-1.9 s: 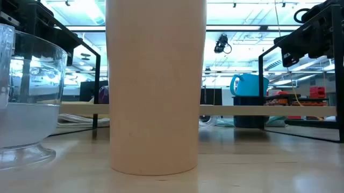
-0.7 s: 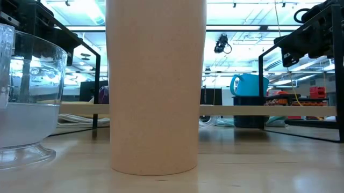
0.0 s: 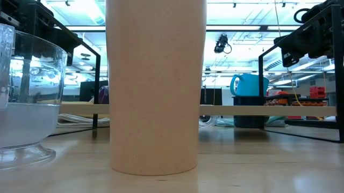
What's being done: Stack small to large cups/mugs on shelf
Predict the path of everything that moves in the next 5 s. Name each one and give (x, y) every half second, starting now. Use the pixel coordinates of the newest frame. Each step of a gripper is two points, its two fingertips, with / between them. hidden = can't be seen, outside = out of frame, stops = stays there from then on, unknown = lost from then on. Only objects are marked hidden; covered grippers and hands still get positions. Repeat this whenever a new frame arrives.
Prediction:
robot's right gripper: (274, 42)/(273, 43) (274, 42)/(273, 43) (274, 42)/(273, 43) (274, 42)/(273, 43) (274, 42)/(273, 43) (274, 42)/(273, 43) (274, 42)/(273, 43) (274, 42)/(273, 43) (274, 41)/(273, 42) outside outside

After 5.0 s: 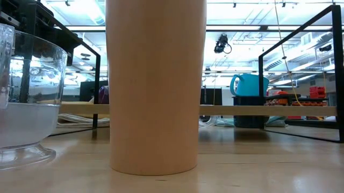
robot's left gripper: (82, 43)/(77, 39) (82, 43)/(77, 39) (82, 43)/(77, 39) (82, 43)/(77, 39) (82, 43)/(77, 39) (84, 44)/(80, 41) (84, 30)/(80, 25) outside outside outside outside
robot's right gripper: outside outside outside outside (176, 2)/(176, 2) (208, 37)/(208, 37) (229, 54)/(229, 54) (228, 55)/(228, 55) (226, 30)/(227, 30) (220, 19)/(220, 20) (212, 18)/(212, 19)

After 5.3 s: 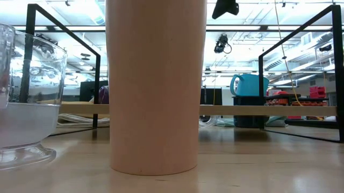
robot's right gripper: (213, 17)/(213, 18) (213, 17)/(213, 18) (213, 17)/(213, 18) outside outside outside outside outside (148, 5)/(143, 29) (156, 26)/(150, 47) (161, 16)/(154, 41)

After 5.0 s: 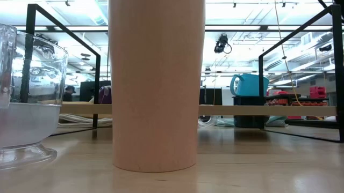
tall peach plastic cup: (156, 80) (170, 78) (191, 71) (198, 67) (214, 70) (231, 72) (236, 71) (237, 69) (236, 72) (235, 76) (237, 76)
robot's right gripper: (161, 16)/(154, 41) (160, 20)/(156, 35) (176, 53)/(175, 55) (182, 9)/(182, 10) (210, 9)/(210, 9) (229, 54)/(229, 54) (254, 61)/(254, 61) (253, 56)/(253, 56) (246, 62)/(246, 62) (243, 66)/(243, 66) (243, 67)/(244, 67)

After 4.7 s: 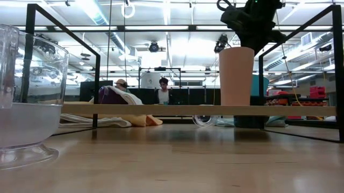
robot's left gripper: outside outside outside (99, 2)/outside (98, 21)/(99, 19) (116, 16)/(117, 14) (122, 7)/(123, 5) (126, 7)/(127, 5) outside outside outside
robot's right gripper: (243, 67)/(243, 67) (240, 63)/(243, 64) (222, 34)/(226, 38) outside outside outside outside outside outside outside outside

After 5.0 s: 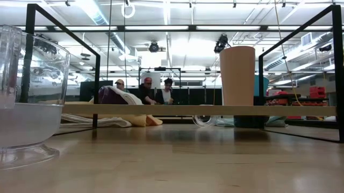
robot's left gripper: outside outside outside outside outside (5, 66)/outside outside outside outside outside outside

